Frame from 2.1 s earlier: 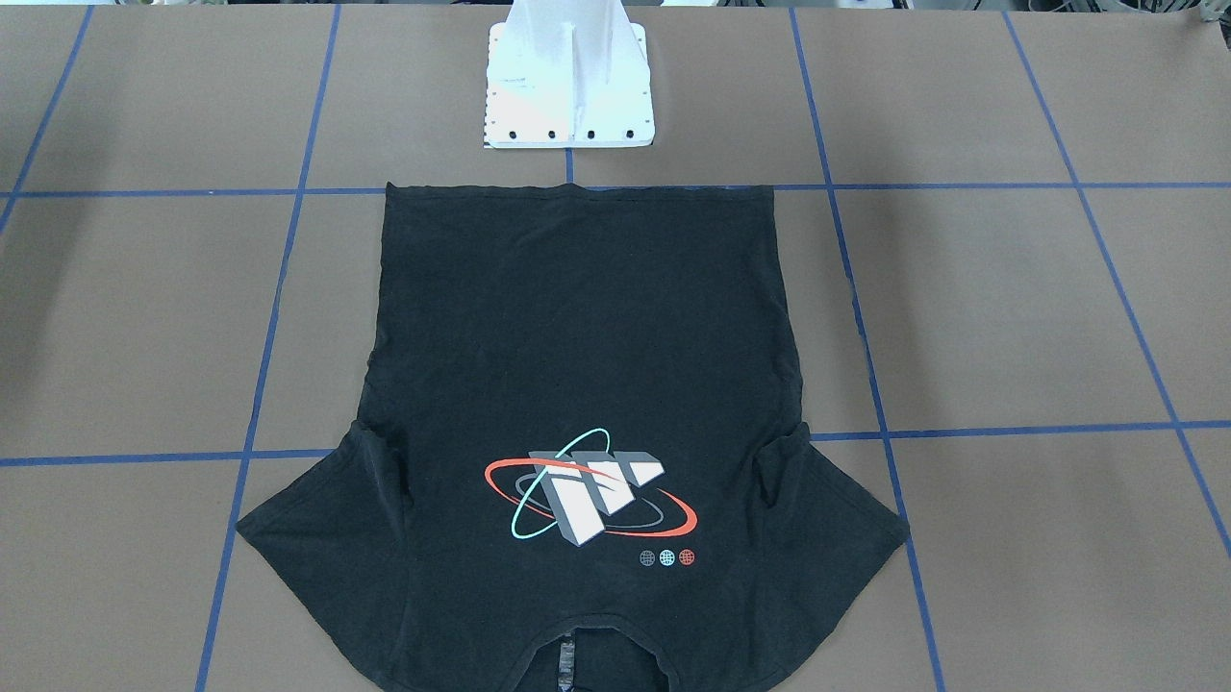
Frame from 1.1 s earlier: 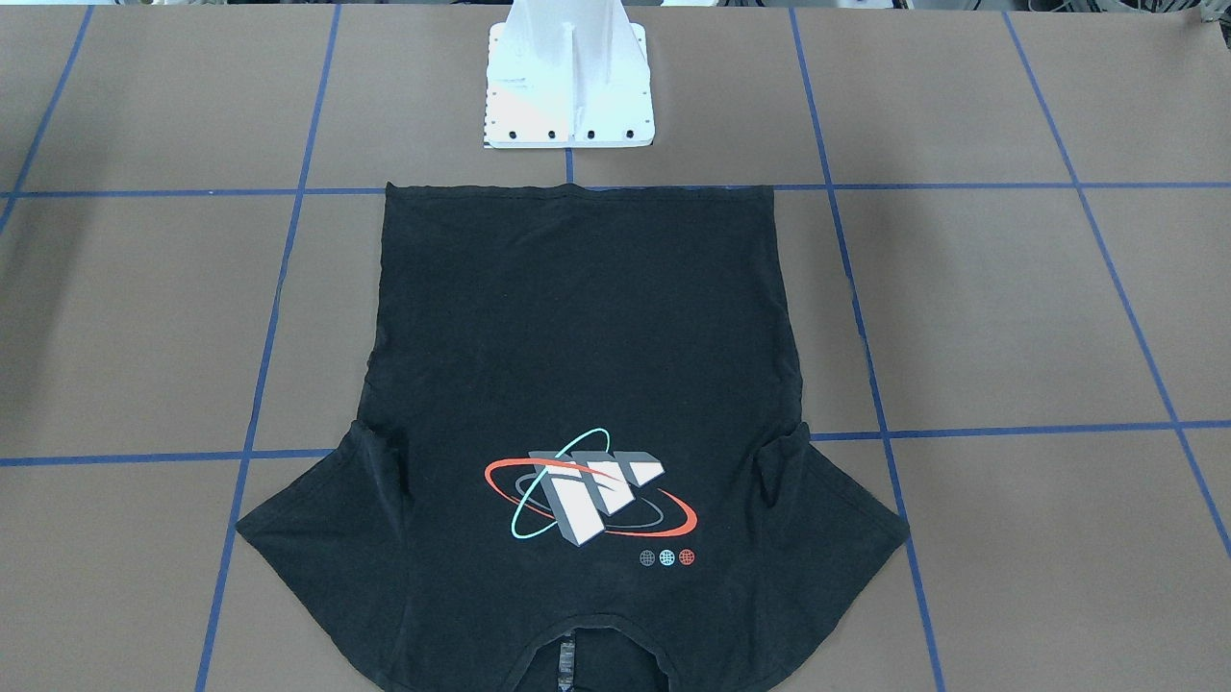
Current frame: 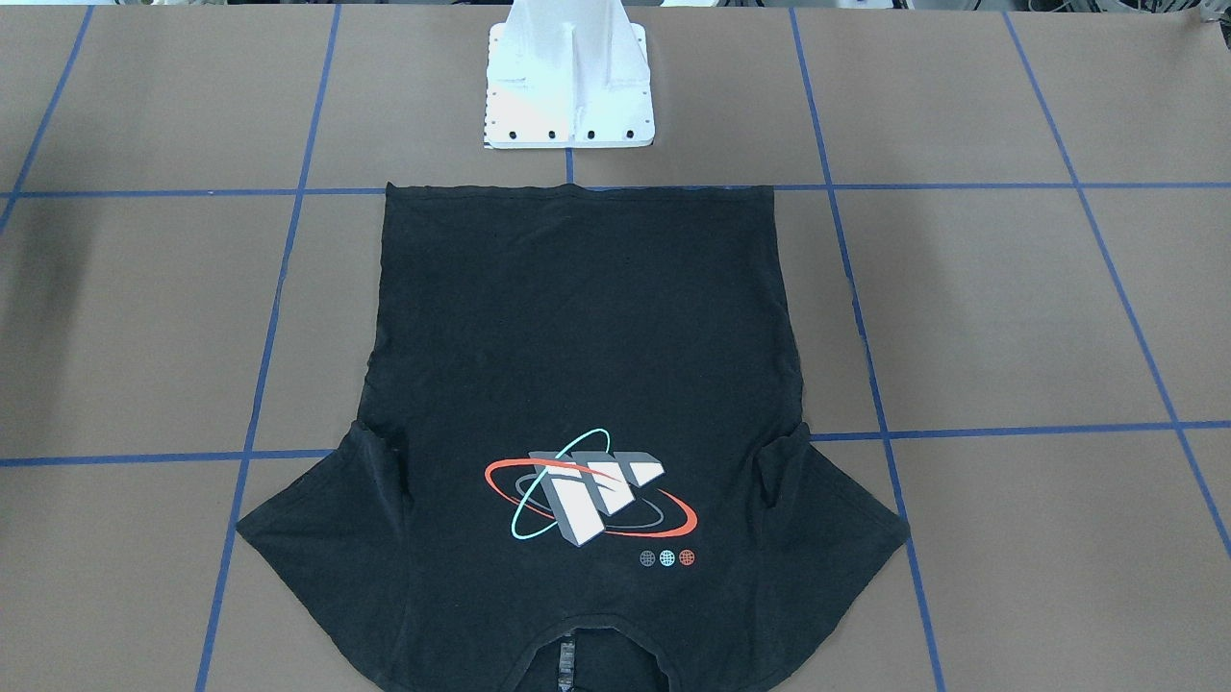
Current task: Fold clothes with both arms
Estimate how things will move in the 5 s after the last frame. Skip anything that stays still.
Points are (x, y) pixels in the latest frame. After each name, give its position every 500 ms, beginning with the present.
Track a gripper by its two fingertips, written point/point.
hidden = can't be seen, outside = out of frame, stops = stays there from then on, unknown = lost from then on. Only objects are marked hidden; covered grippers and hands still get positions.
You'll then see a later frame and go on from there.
robot's left gripper: outside (1189, 413)/(1094, 369) (1044, 482)/(963, 466) (965, 528)/(895, 523) (948, 539)/(880, 536) (937, 546)/(884, 541) (925, 540)/(876, 534) (919, 538)/(879, 533) (910, 538)/(887, 535) (905, 538)/(893, 536) (899, 537)/(899, 537)
robot's right gripper: outside outside (4, 405)/outside (72, 427)/outside stops

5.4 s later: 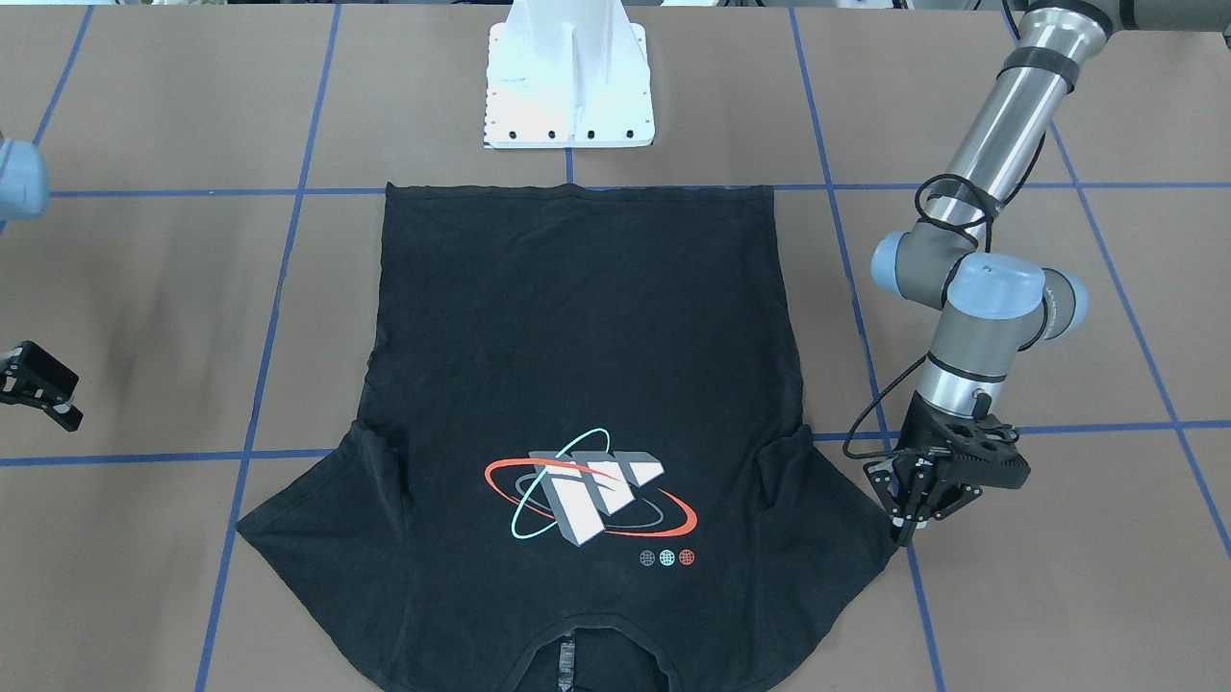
robot's left gripper: (897, 542)/(897, 541) (864, 556)/(863, 556) (762, 528)/(761, 528) (675, 489)/(675, 489) (669, 487)/(654, 486) (699, 481)/(635, 472) (709, 474)/(638, 461) stops
robot's right gripper: (75, 426)/outside (75, 426)/outside (76, 425)/outside (76, 424)/outside (75, 424)/outside (110, 440)/(24, 455) (238, 500)/(158, 509) (279, 510)/(209, 517) (277, 519)/(217, 522) (274, 521)/(233, 524) (260, 524)/(253, 525)

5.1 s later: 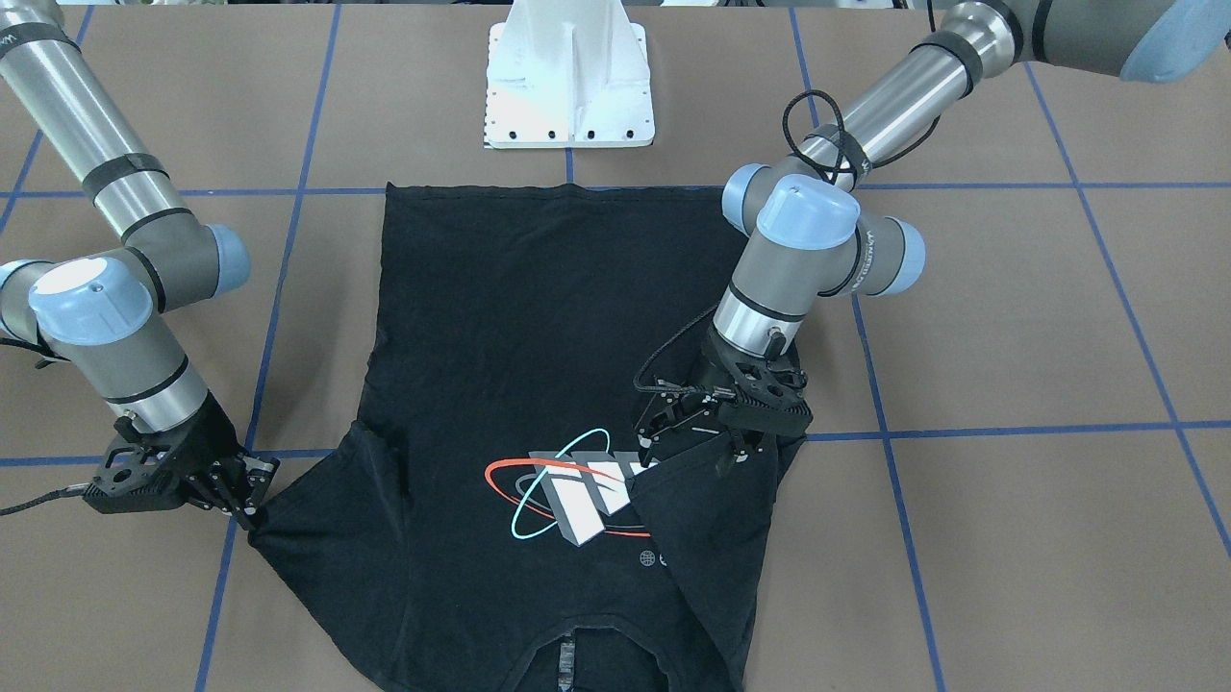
robot's left gripper: (717, 474)/(646, 462) (734, 473)/(662, 456) (819, 463)/(745, 440) (832, 458)/(757, 434) (832, 458)/(757, 433) (830, 454)/(755, 429) (849, 402)/(779, 378) (824, 296)/(765, 278) (793, 224)/(740, 210) (792, 198)/(741, 189) (779, 191)/(737, 183)
robot's right gripper: (257, 525)/(256, 525) (272, 531)/(272, 531) (384, 540)/(383, 540) (493, 538)/(492, 538) (509, 529)/(506, 529) (543, 508)/(477, 503) (461, 413)/(383, 409) (398, 302)/(328, 299) (397, 217)/(332, 214) (398, 189)/(334, 187) (397, 187)/(334, 186)

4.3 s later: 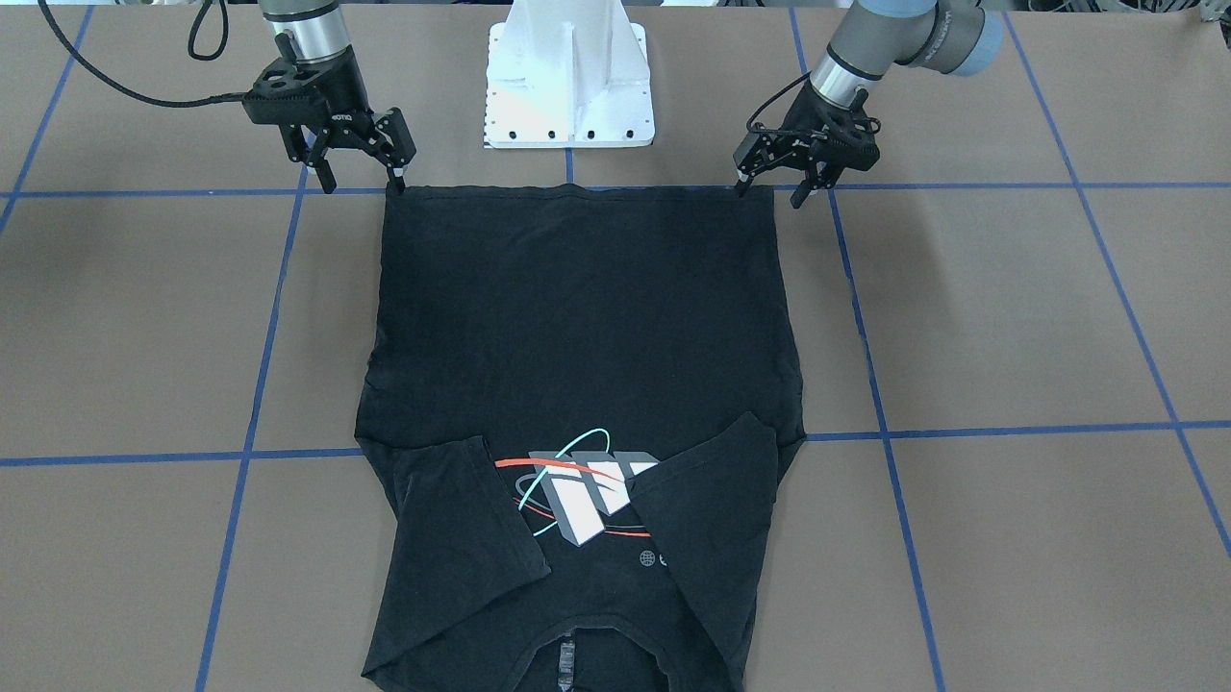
robot's left gripper: (790, 208)/(739, 197) (785, 191)/(737, 182) (775, 192)/(741, 185) (774, 193)/(743, 187) (758, 192)/(758, 192) (755, 190)/(754, 190) (750, 187)/(749, 187) (744, 178)/(743, 178) stops
robot's right gripper: (399, 195)/(335, 193) (397, 187)/(334, 186) (397, 187)/(334, 186) (398, 187)/(334, 186) (397, 187)/(334, 186) (398, 185)/(335, 183) (408, 182)/(347, 180) (408, 192)/(352, 190) (407, 191)/(370, 189) (406, 192)/(375, 191) (402, 193)/(382, 193)

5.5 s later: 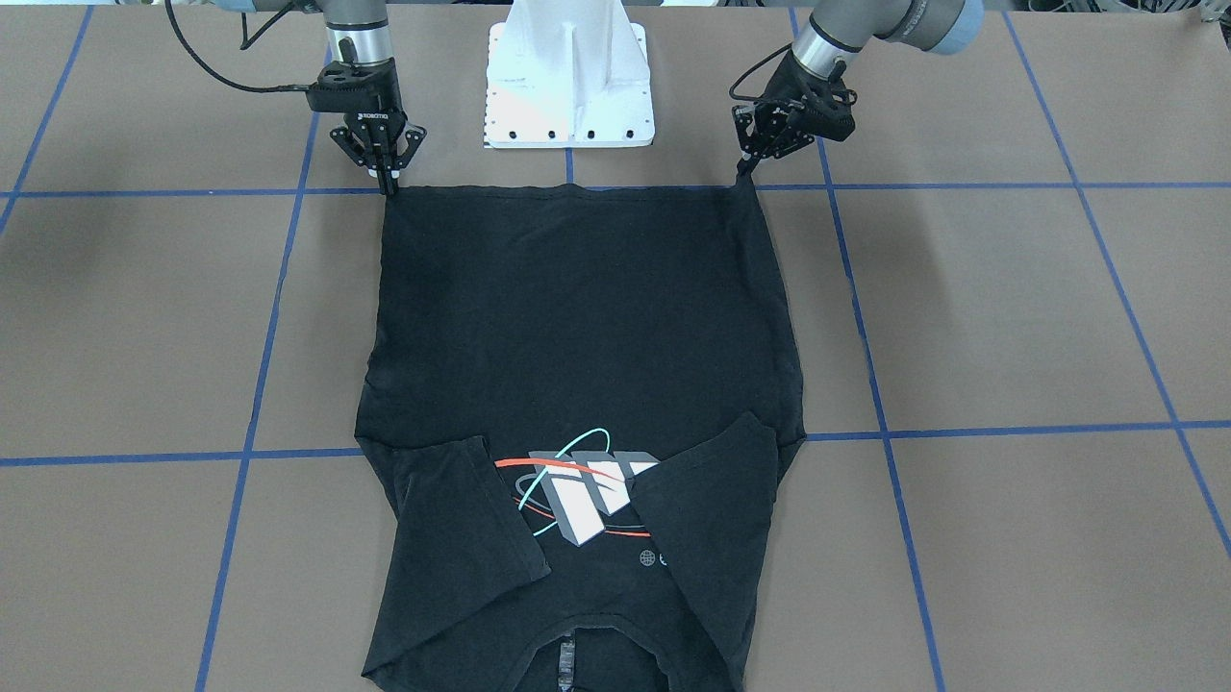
black printed T-shirt: (577, 438) (577, 438) (581, 386) (584, 329) (587, 307) (588, 331) (588, 355) (590, 372) (592, 384) (594, 396) (595, 404)
robot's left gripper: (741, 175)/(741, 175) (739, 171)/(738, 171) (728, 129)/(727, 128) (734, 24)/(733, 24) outside (747, 106)/(747, 106) (790, 172)/(789, 171) (785, 265)/(784, 265) (786, 323)/(785, 322) (810, 373)/(809, 373) (826, 409)/(824, 409)
robot's right gripper: (394, 195)/(388, 195) (391, 196)/(390, 196) (395, 169)/(394, 169) (397, 82)/(397, 82) (404, 39)/(403, 39) (396, 96)/(395, 96) (389, 171)/(388, 171) (371, 227)/(370, 226) (371, 306)/(371, 306) (376, 364)/(375, 364) (367, 426)/(366, 425)

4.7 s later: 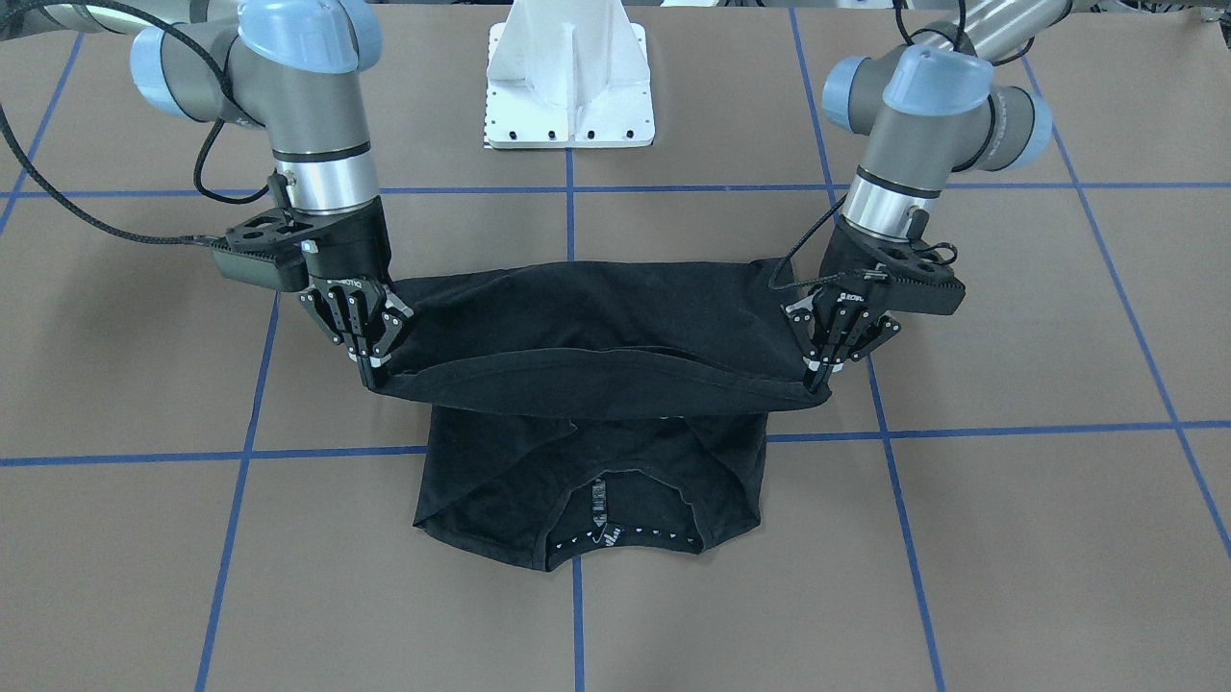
black printed T-shirt: (594, 400) (595, 406) (596, 412) (597, 417) (598, 422) (599, 426) stops
robot's left gripper: (813, 389)/(812, 389) (826, 420)/(825, 420) (824, 461)/(823, 461) (831, 477)/(829, 477) (845, 486)/(844, 486) (856, 493)/(855, 493) (853, 498)/(852, 498) (866, 490)/(816, 482) (896, 407)/(826, 388) (855, 343)/(795, 320) (814, 316)/(760, 296)
robot's right gripper: (377, 385)/(376, 385) (364, 447)/(363, 447) (360, 485)/(359, 484) (362, 504)/(361, 504) (355, 507)/(354, 506) (341, 509)/(340, 509) (338, 508)/(334, 506) (383, 500)/(331, 484) (374, 433)/(297, 423) (353, 398)/(276, 393) (351, 398)/(274, 392)

